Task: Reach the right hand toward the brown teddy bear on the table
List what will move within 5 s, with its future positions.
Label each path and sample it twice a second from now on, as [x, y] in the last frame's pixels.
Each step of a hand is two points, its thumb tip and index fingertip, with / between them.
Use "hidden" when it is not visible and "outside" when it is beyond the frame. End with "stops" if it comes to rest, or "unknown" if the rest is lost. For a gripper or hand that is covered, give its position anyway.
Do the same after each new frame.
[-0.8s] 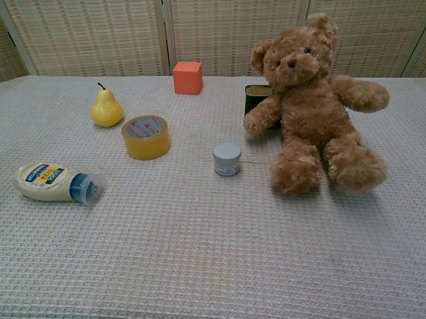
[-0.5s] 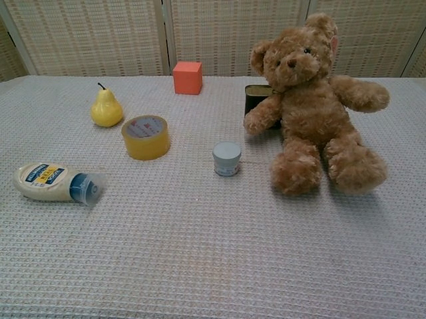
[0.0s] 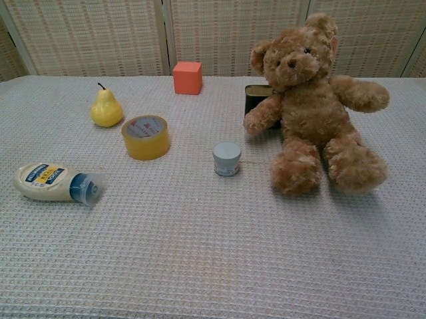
black and silver robot hand: outside [401, 106]/[388, 64] [386, 110]/[374, 71] [371, 111]/[364, 82] [369, 101]/[366, 79] [369, 109]/[368, 89] [371, 105]/[370, 84] [375, 97]/[373, 76] [374, 100]/[374, 79] [372, 102]/[372, 80] [367, 107]/[363, 76]

